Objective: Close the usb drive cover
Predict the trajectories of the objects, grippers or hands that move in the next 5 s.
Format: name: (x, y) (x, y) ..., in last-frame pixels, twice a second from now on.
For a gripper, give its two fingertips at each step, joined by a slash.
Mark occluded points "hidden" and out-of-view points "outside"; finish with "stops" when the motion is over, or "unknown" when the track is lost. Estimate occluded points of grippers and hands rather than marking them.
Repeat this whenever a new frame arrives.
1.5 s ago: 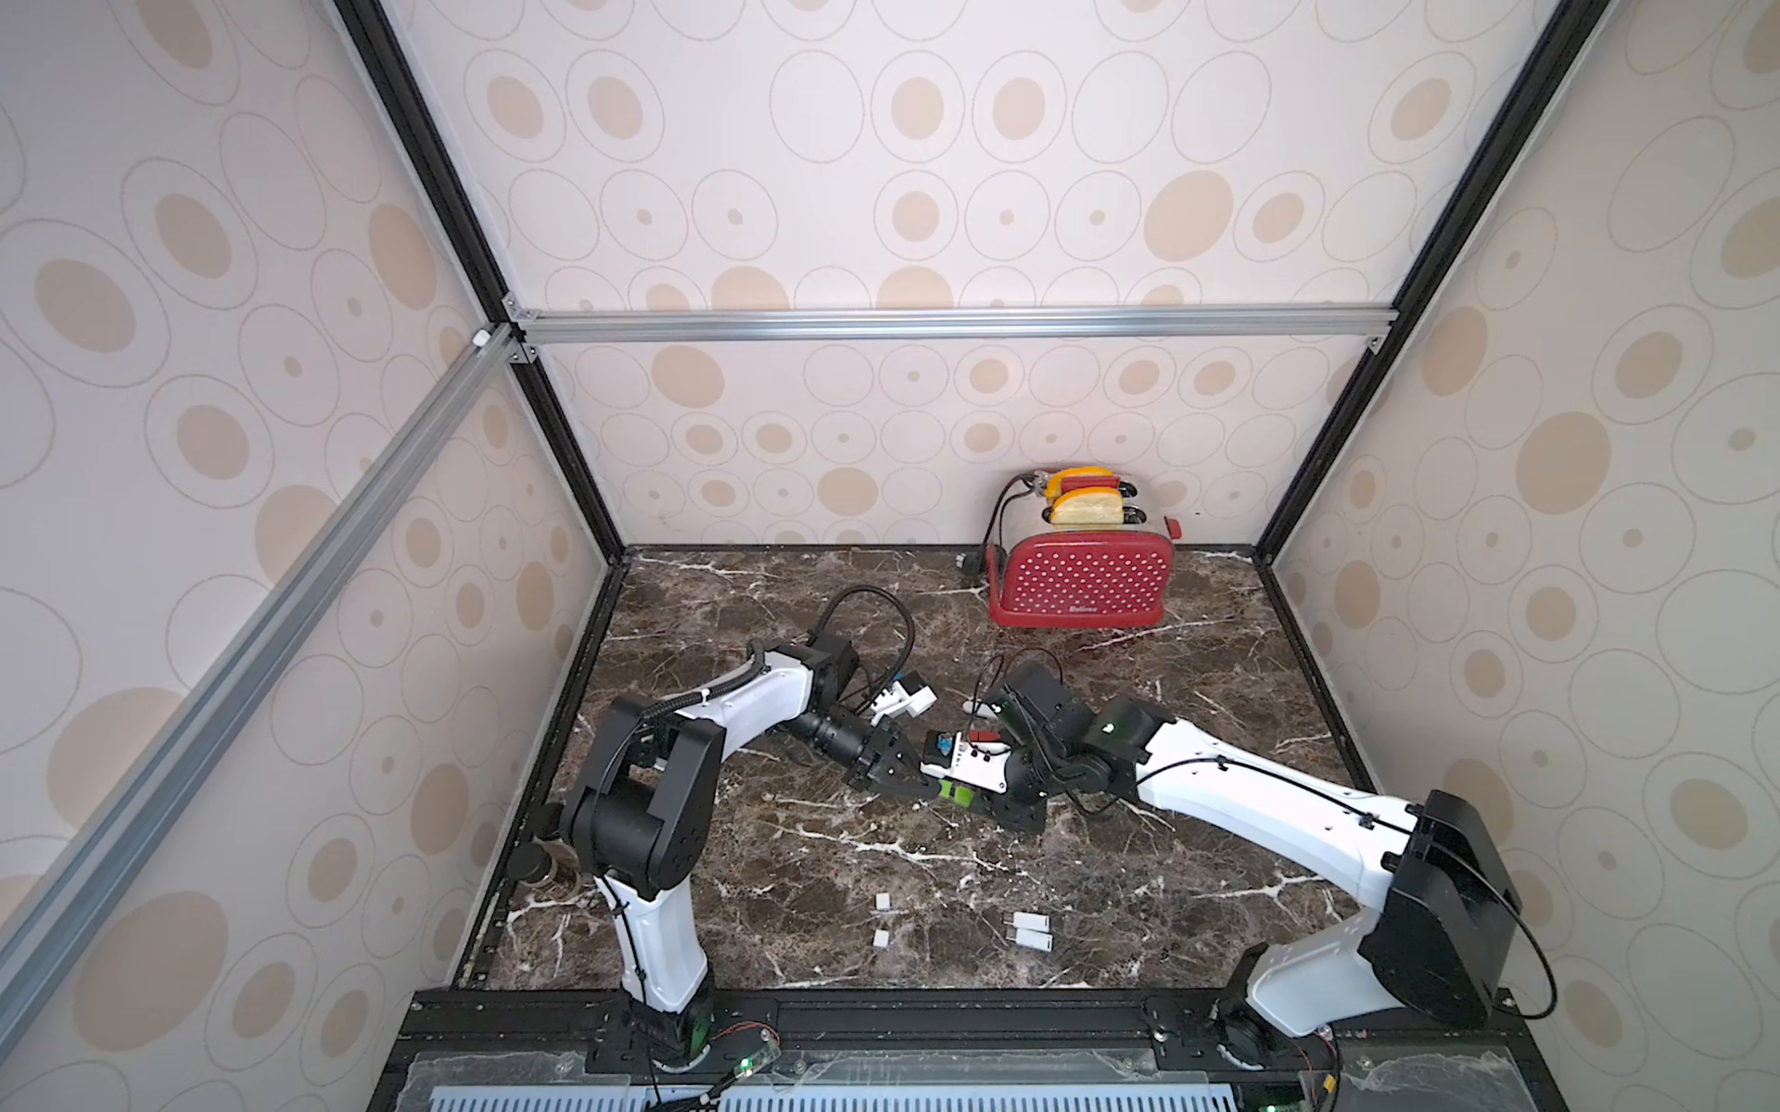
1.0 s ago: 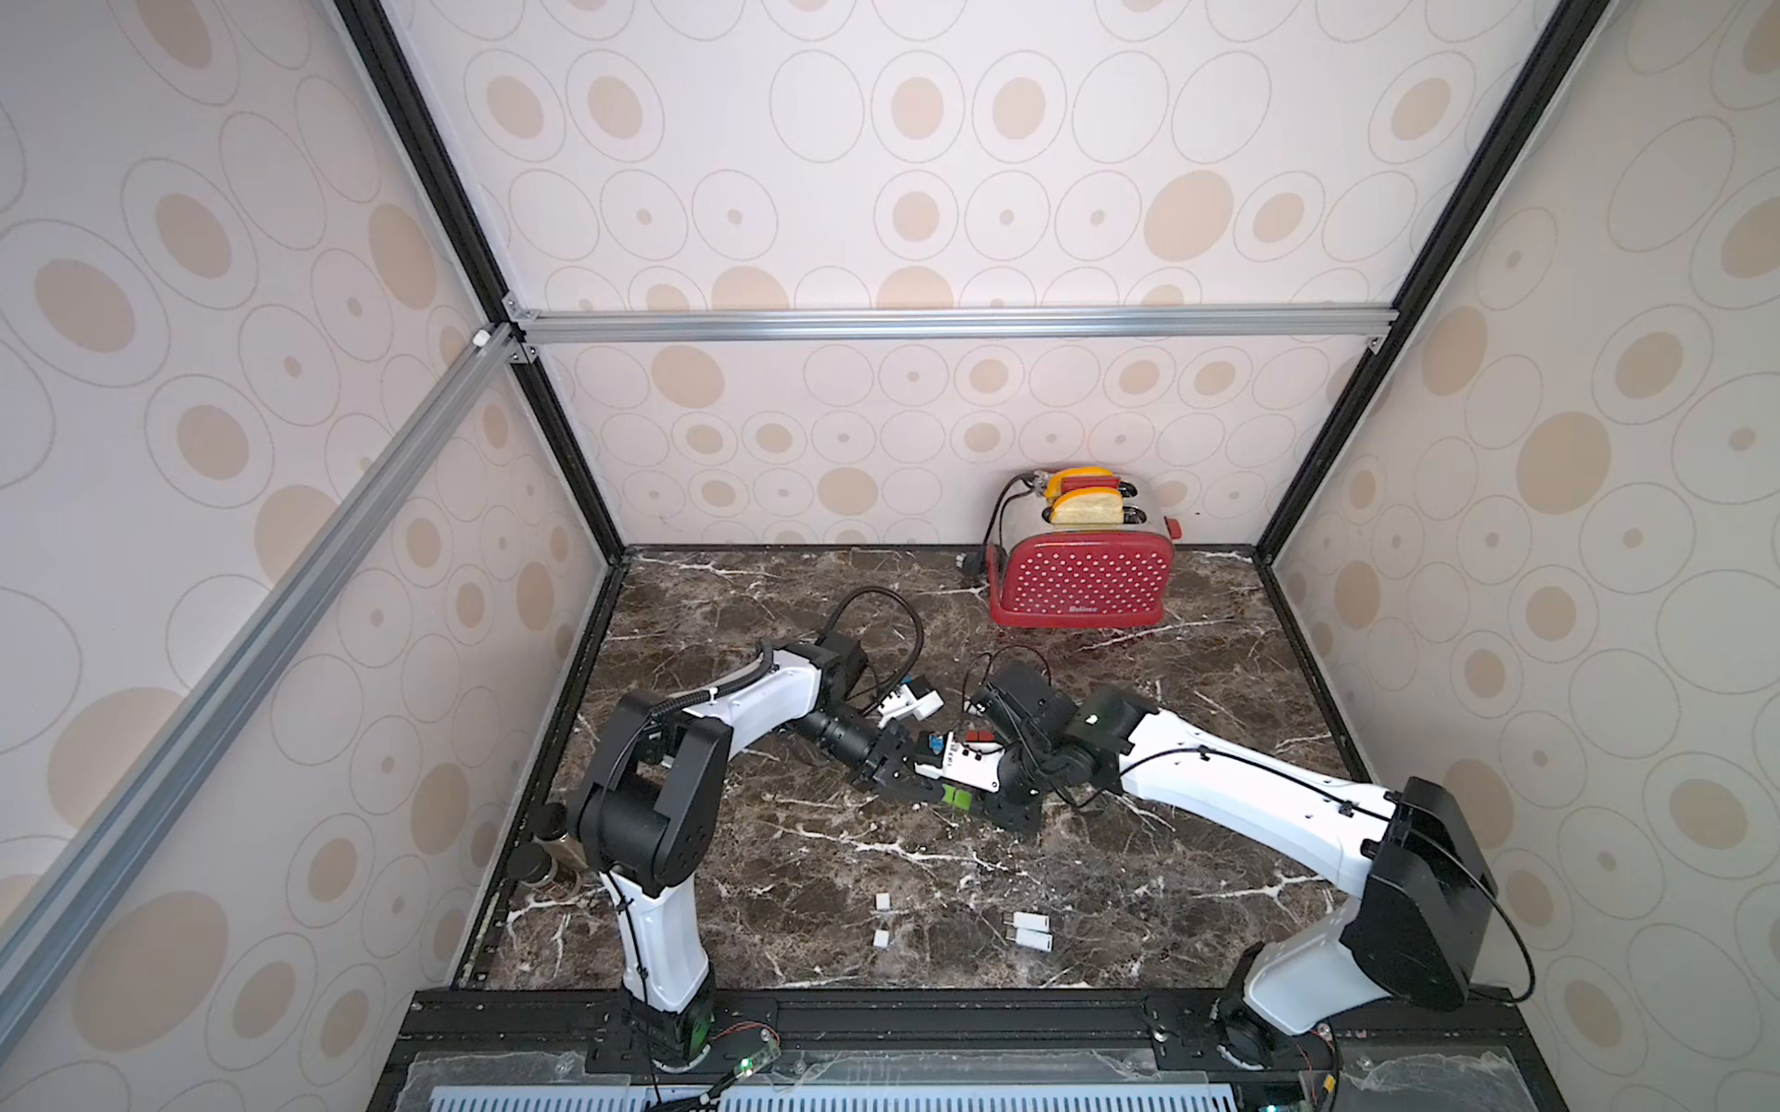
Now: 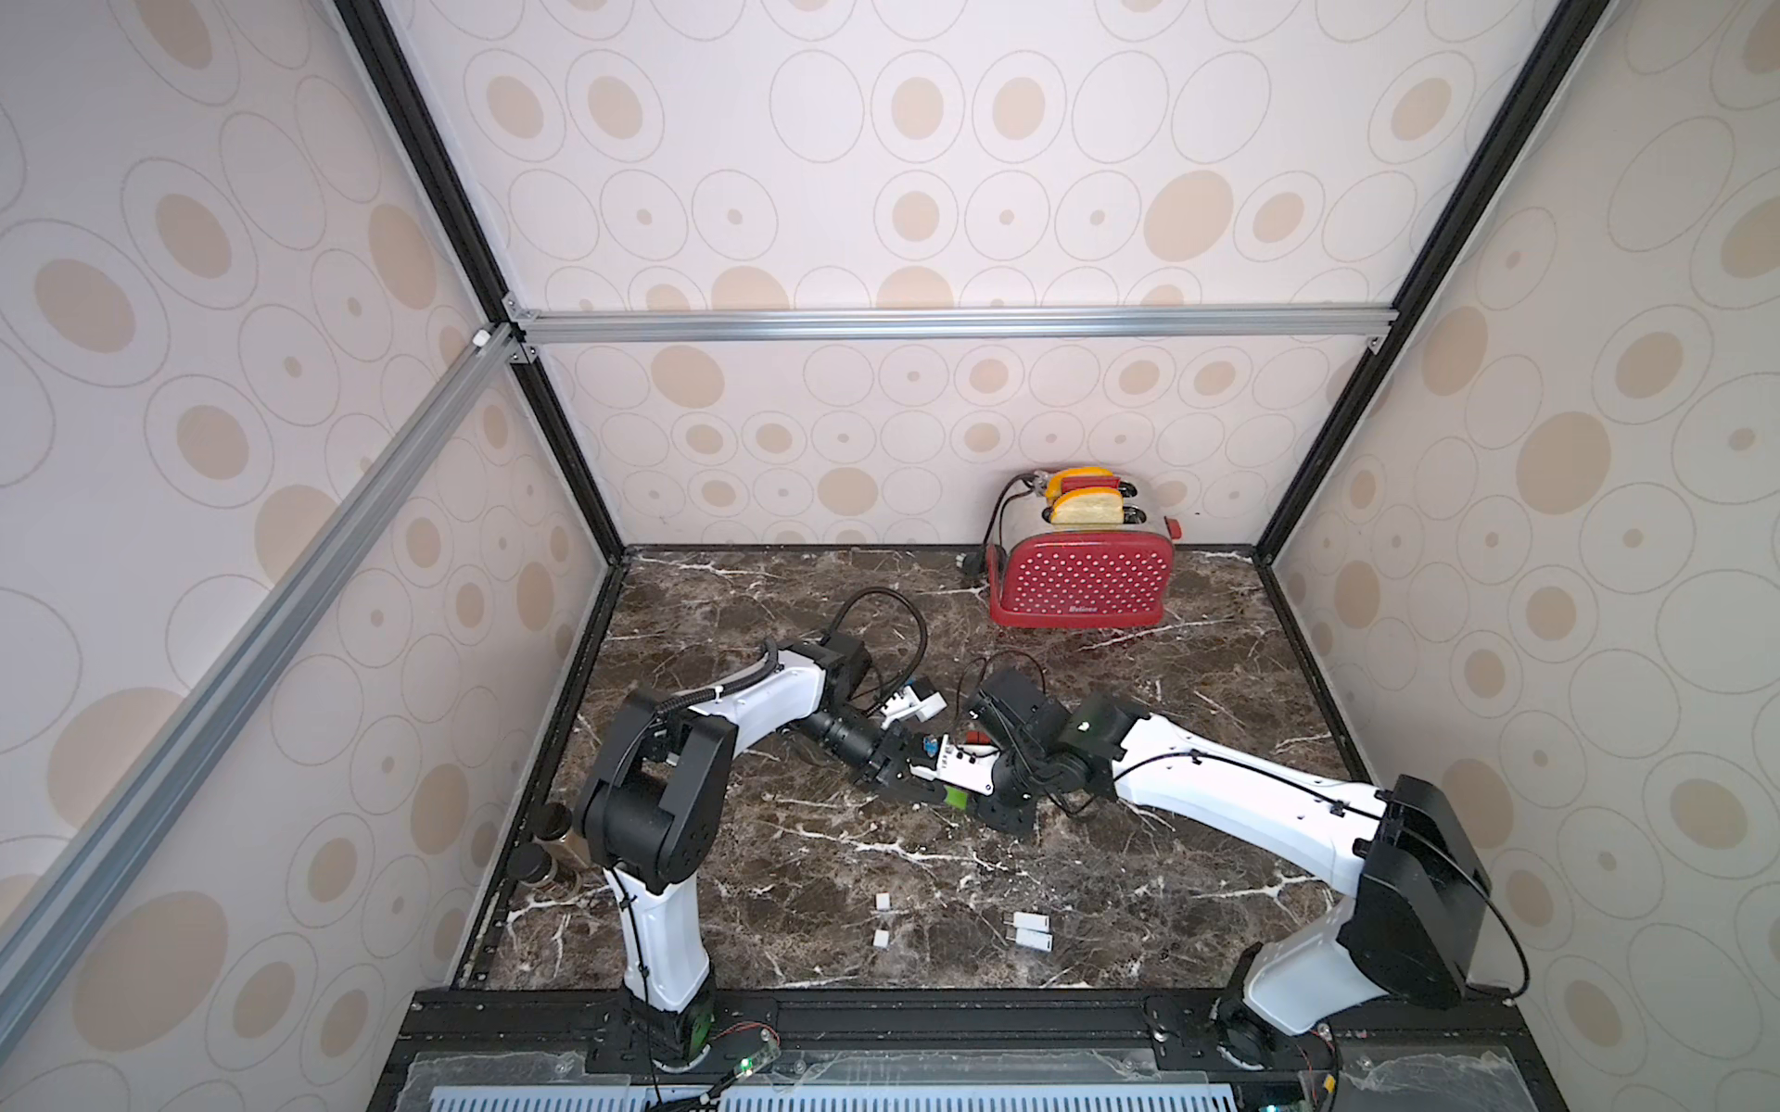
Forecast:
left gripper: (937, 801)/(946, 787) (895, 811)/(910, 796) (852, 822)/(875, 806) (825, 834)/(854, 818) (828, 853)/(858, 842) (843, 883)/(873, 876) (859, 902)/(888, 896) stops
right gripper: (968, 809)/(973, 792) (973, 803)/(979, 786) (979, 796)/(984, 779) (981, 800)/(986, 783) (986, 813)/(991, 794) (1019, 812)/(1026, 790) (1050, 814)/(1058, 792) stops

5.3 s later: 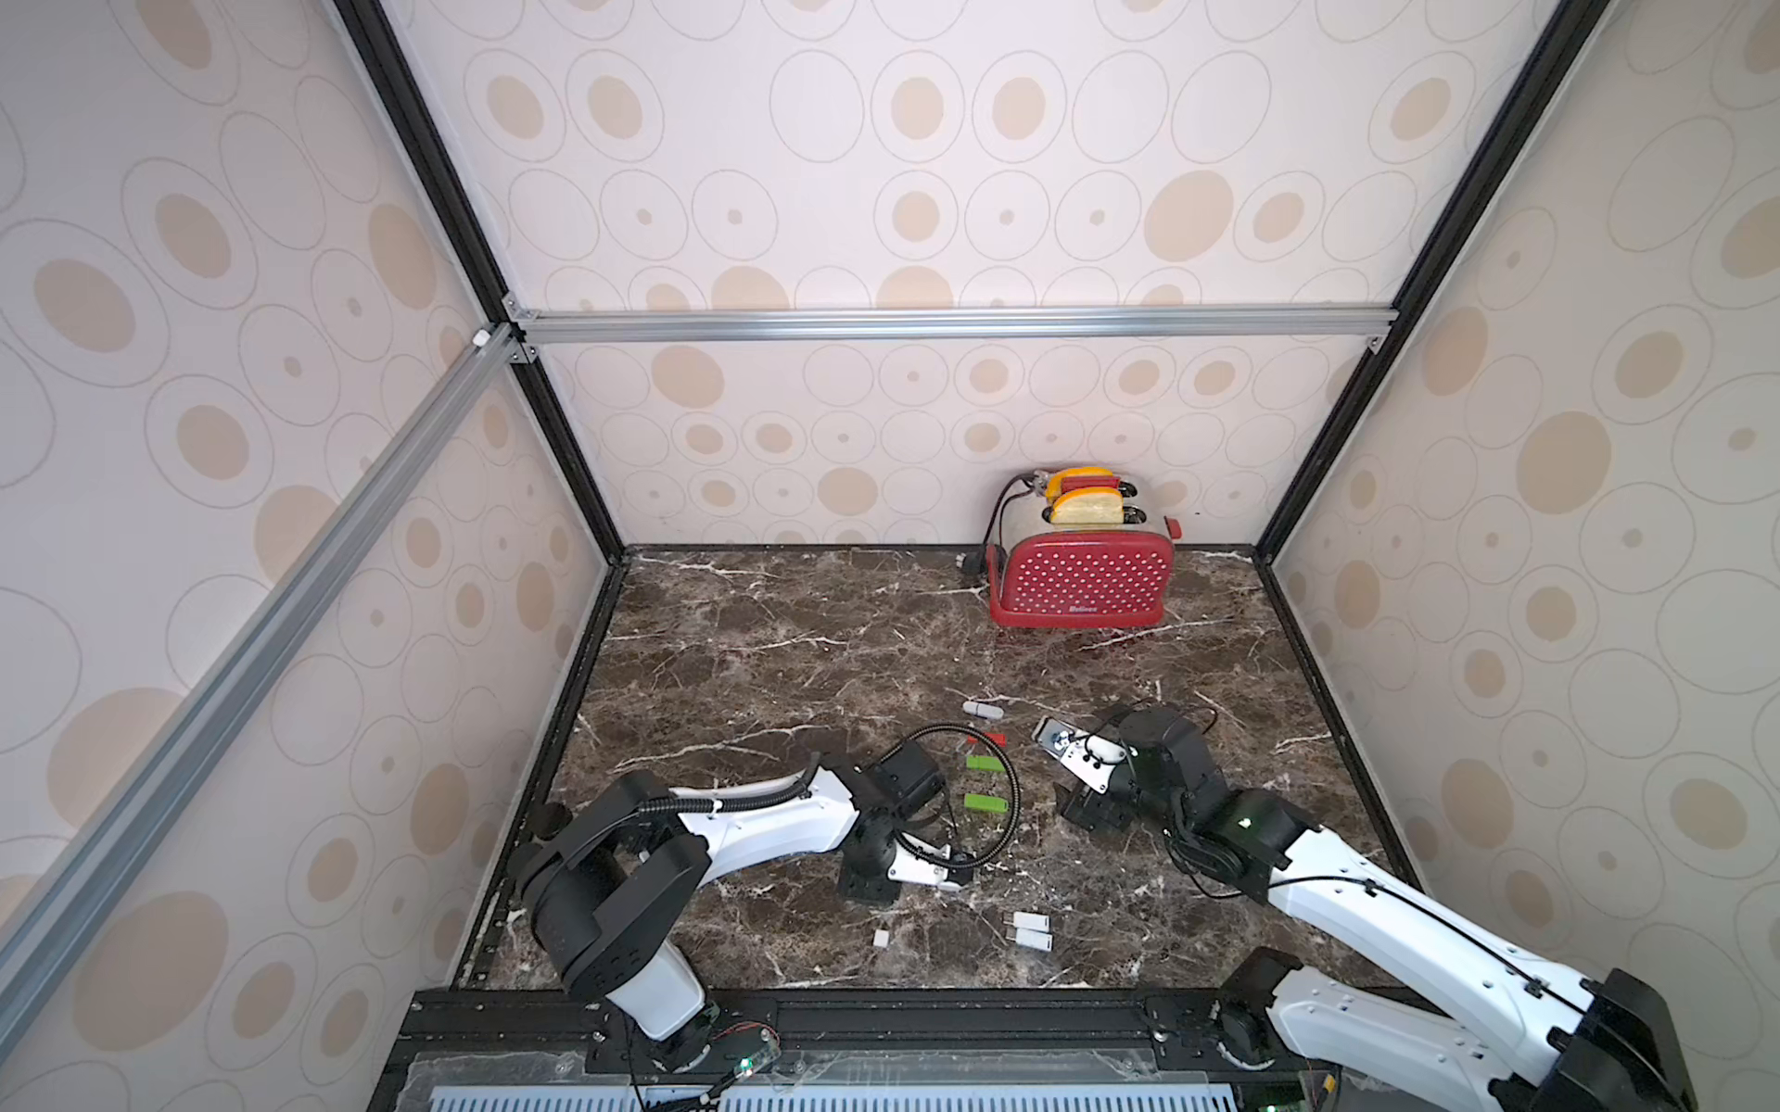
left gripper: (873, 903)/(890, 898) (873, 903)/(890, 898) (869, 876)/(886, 871) (859, 817)/(876, 815) (841, 811)/(858, 806) stops
right gripper: (1054, 809)/(1062, 787) (1054, 809)/(1062, 787) (1056, 828)/(1063, 805) (1060, 867)/(1065, 845) (1038, 911)/(1041, 889) (1034, 921)/(1037, 900) stops

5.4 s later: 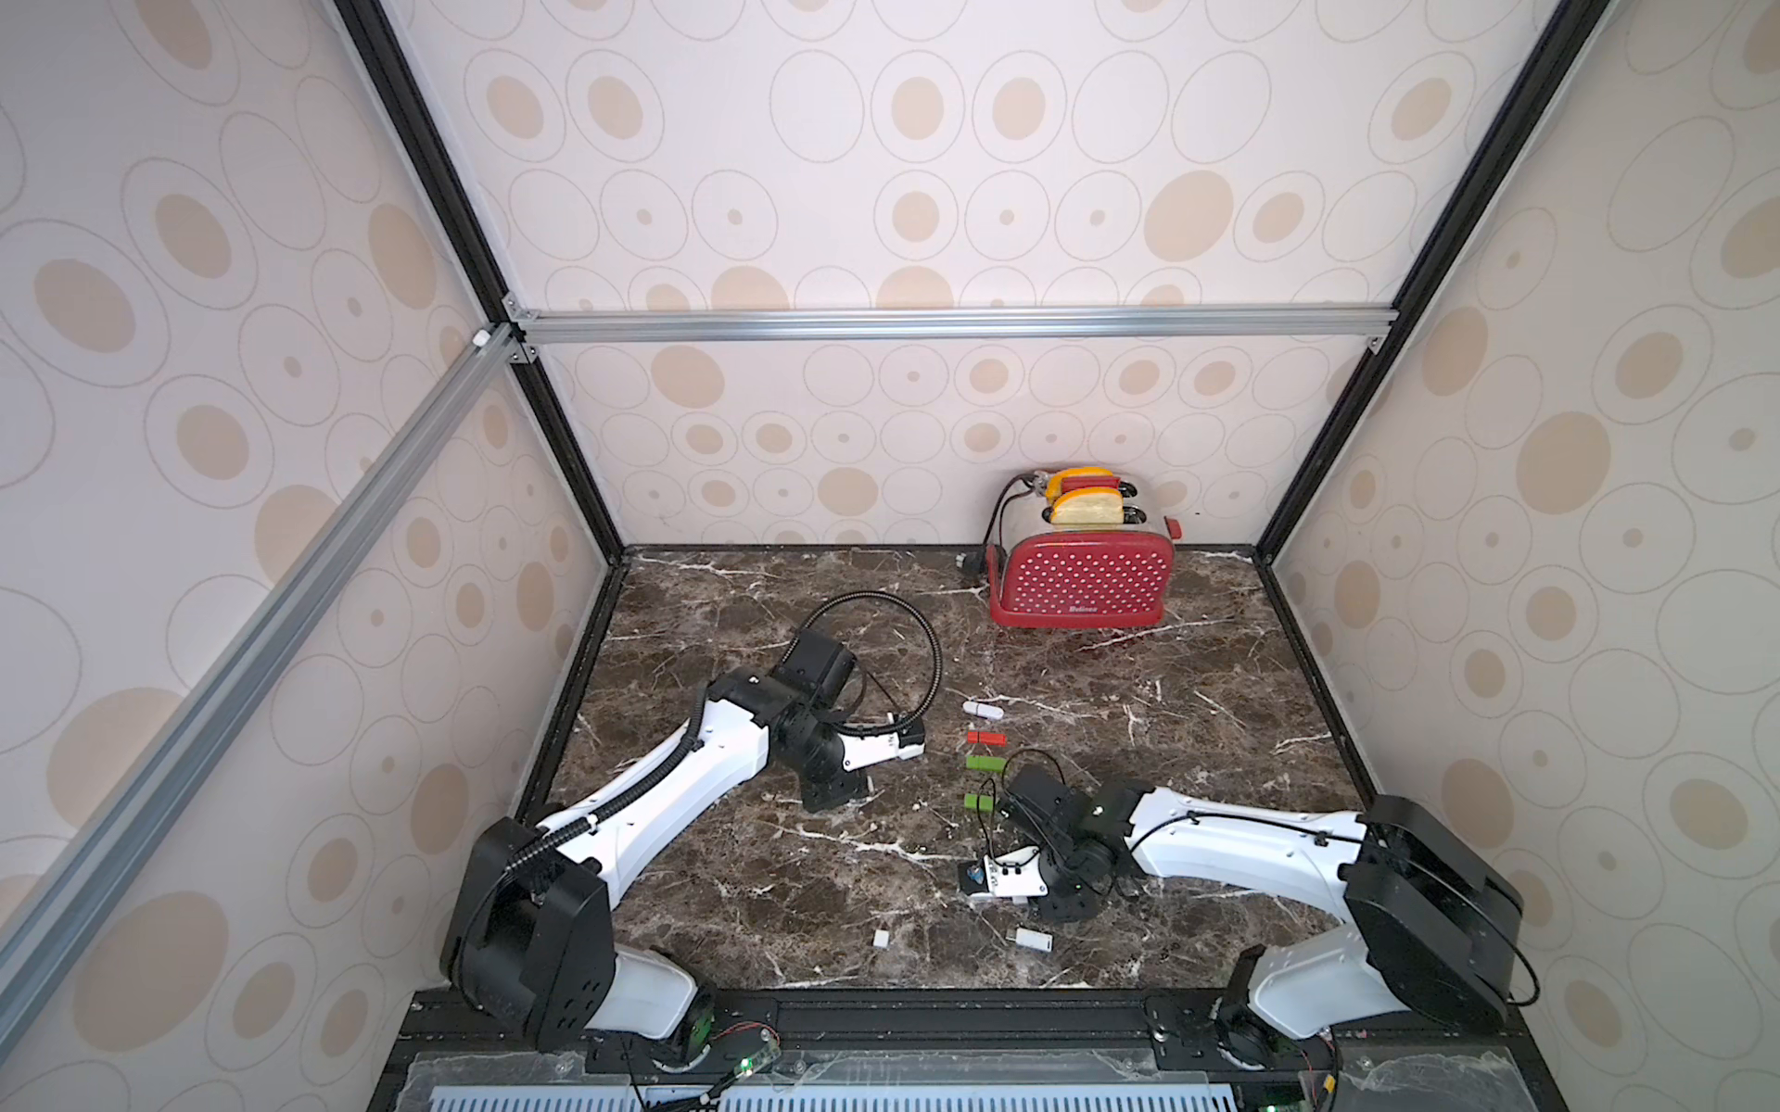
white usb drive: hidden (1014, 860) (1012, 852) (1008, 843) (997, 811) (981, 766) (976, 764) (989, 778) (1002, 792) (1020, 821) hidden
left gripper: (840, 806)/(857, 801) (848, 802)/(865, 796) (850, 806)/(867, 801) (861, 792)/(877, 787) (868, 776)/(885, 770) (874, 759)/(891, 753) (884, 758)/(901, 753) (884, 763)/(901, 759) (884, 768)/(901, 765) stops
right gripper: (1032, 917)/(1032, 903) (1025, 874)/(1028, 858) (1023, 866)/(1026, 849) (1019, 857)/(1022, 840) (1004, 824)/(1009, 809) (981, 778)/(989, 764) (975, 775)/(984, 762) (987, 788)/(997, 776) (999, 801)/(1010, 790) (1016, 830)/(1028, 817) (1022, 845)/(1037, 831)

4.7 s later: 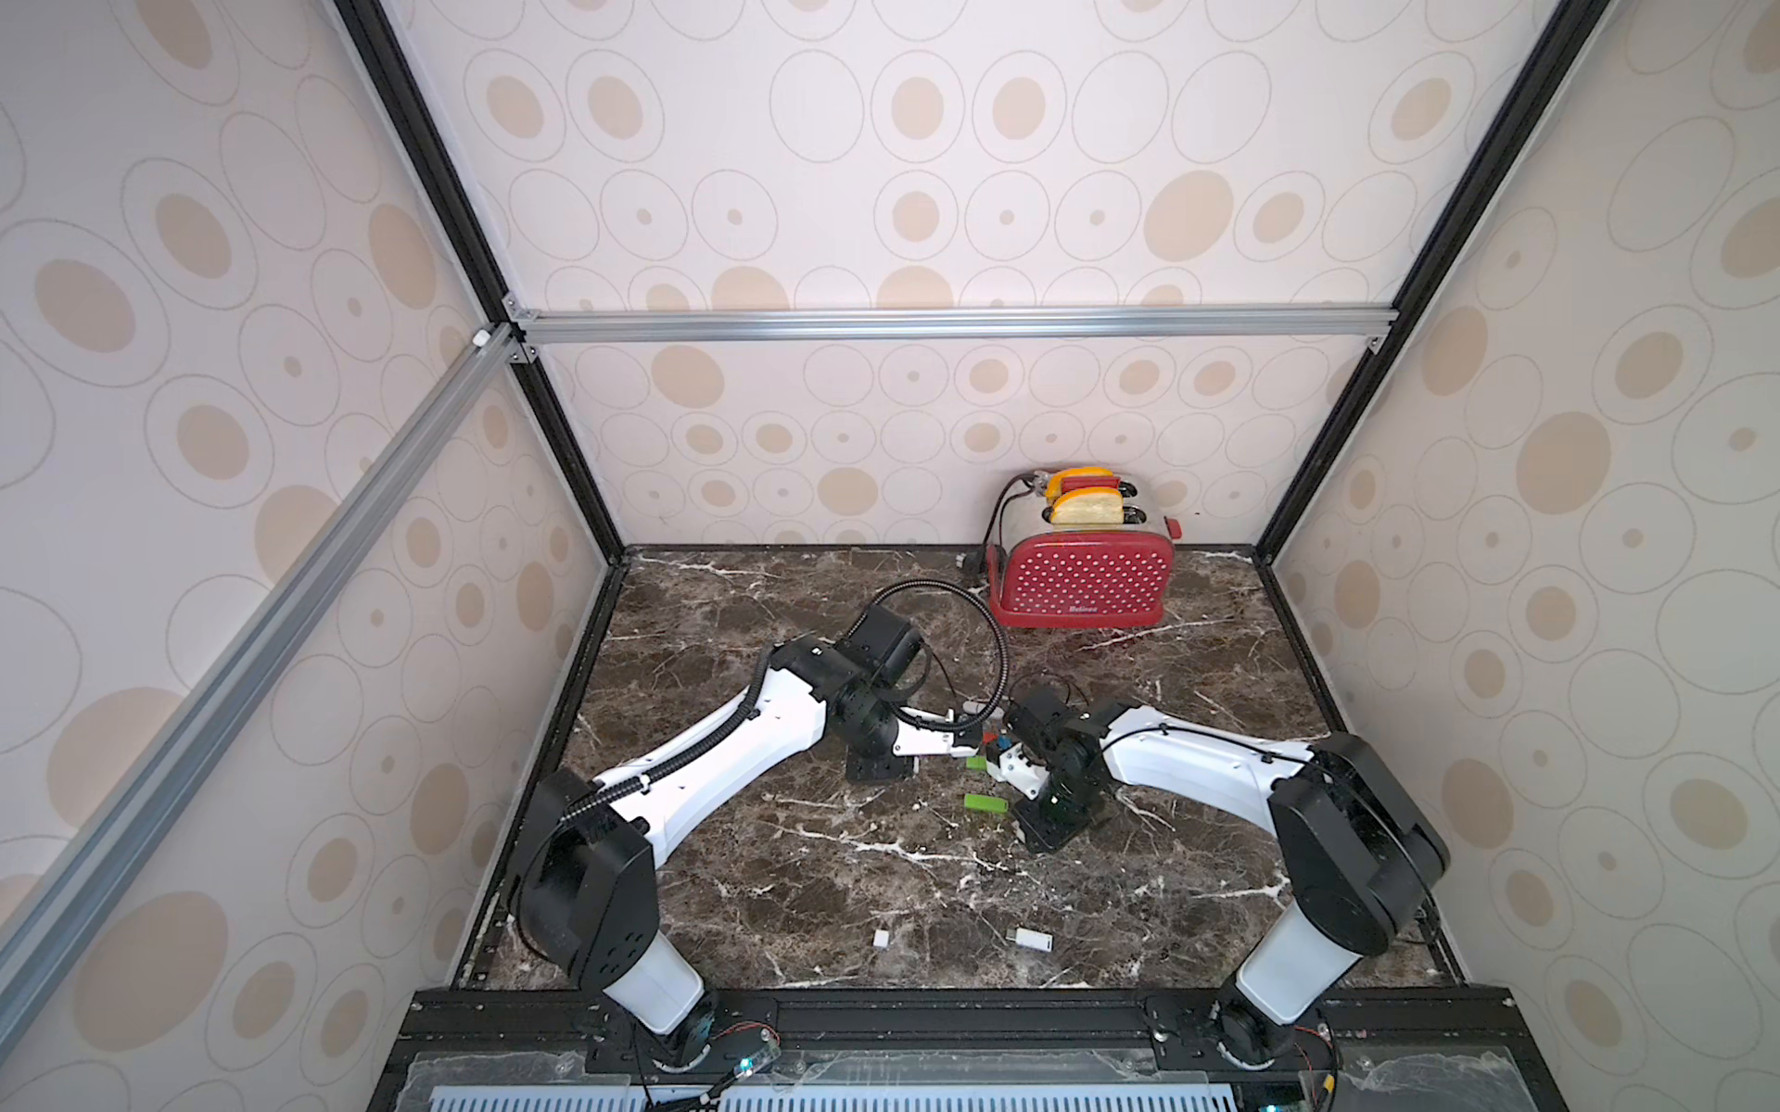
left gripper: (887, 778)/(904, 773) (887, 778)/(904, 773) (891, 773)/(907, 768) (906, 755)/(921, 748) (914, 744)/(928, 736) (912, 742)/(926, 734) (908, 742)/(925, 728) (915, 722)/(927, 709) (931, 705)/(937, 687) stops
right gripper: (1023, 845)/(1037, 831) (1021, 845)/(1037, 831) (997, 773)/(1007, 759) (961, 728)/(962, 714) (941, 727)/(941, 714) (934, 728)/(934, 717) (946, 722)/(946, 711) (956, 711)/(956, 699) (953, 696)/(953, 685) stops

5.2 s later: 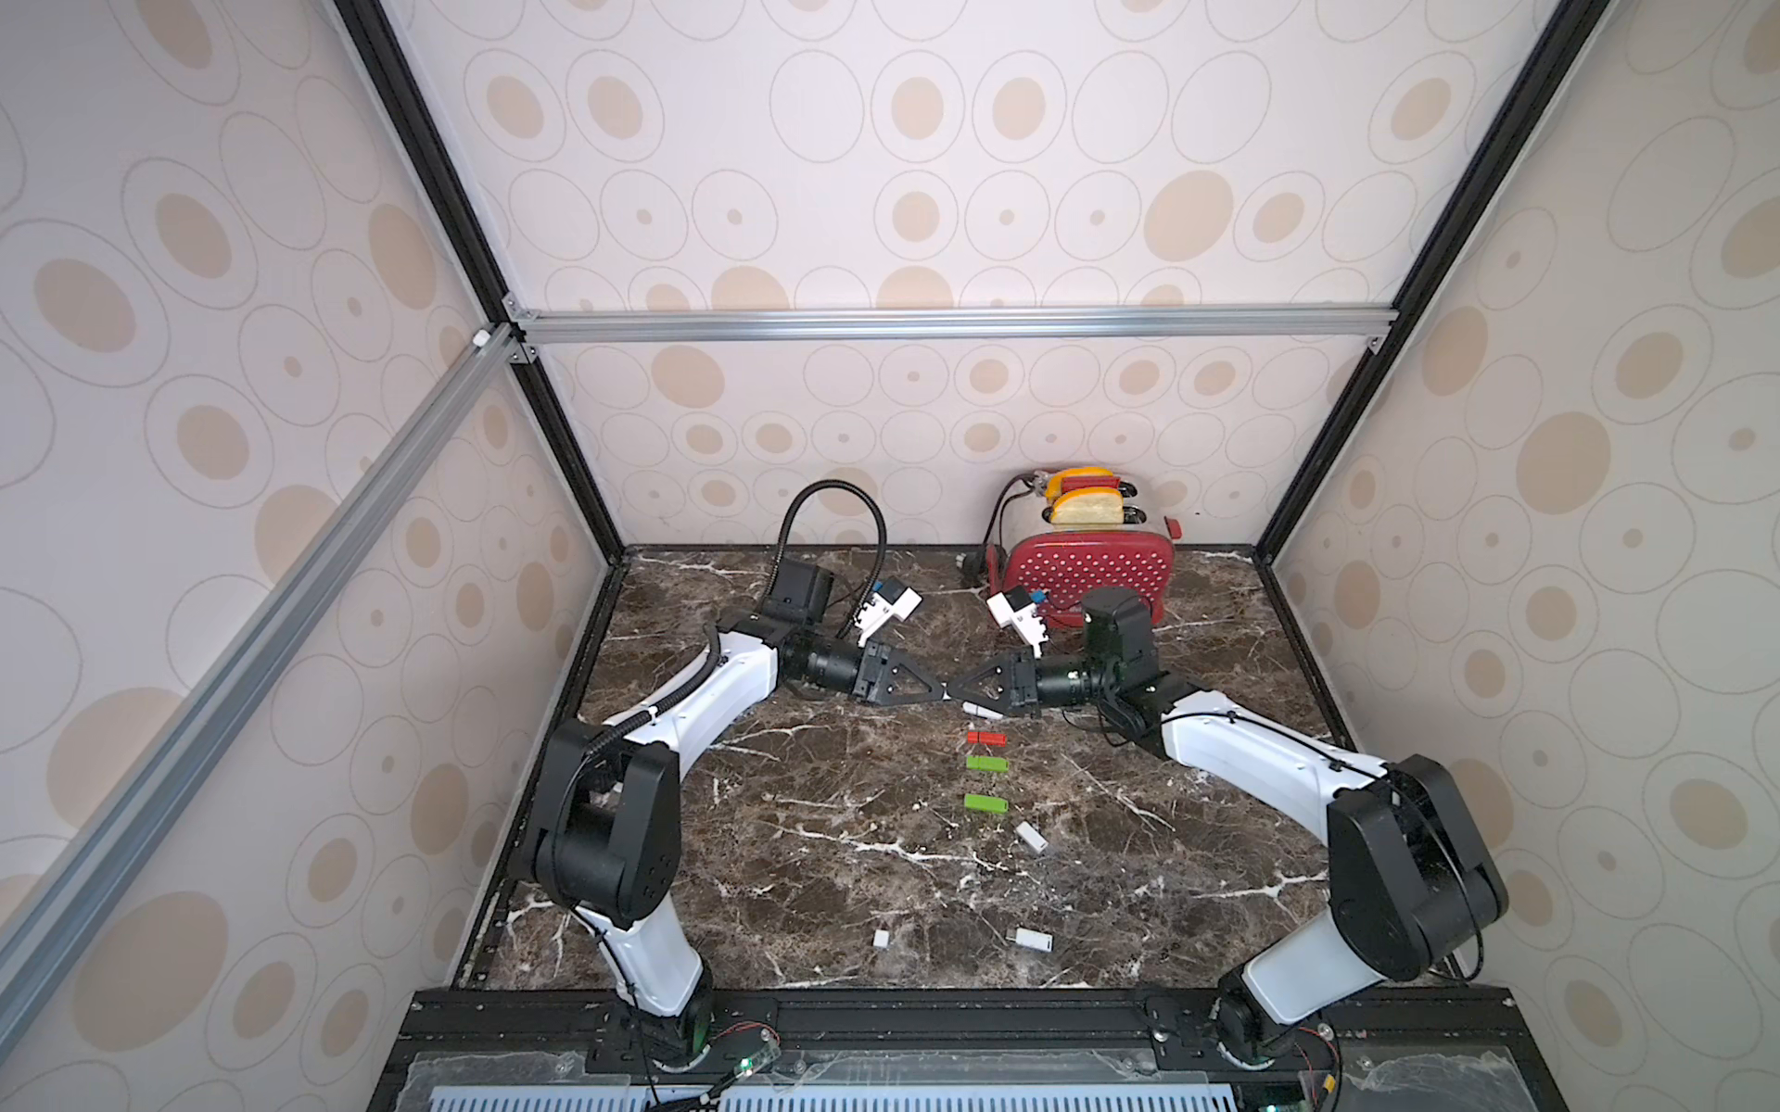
white usb cap: (946, 689) (940, 701) (918, 737) (918, 737) (918, 737) (918, 738) (920, 747) (923, 760) stops
left gripper: (937, 695)/(943, 687) (934, 706)/(937, 695) (912, 742)/(915, 731) (912, 742)/(915, 731) (912, 742)/(915, 731) (912, 744)/(915, 733) (914, 753)/(917, 742) (918, 766)/(921, 754) stops
right gripper: (951, 701)/(951, 678) (971, 714)/(971, 692) (1018, 831)/(1040, 828) (1021, 842)/(1040, 831) (1021, 842)/(1037, 831) (1022, 827)/(1036, 816) (1016, 802)/(1025, 790) (997, 776)/(1003, 762) (982, 776)/(987, 762) stops

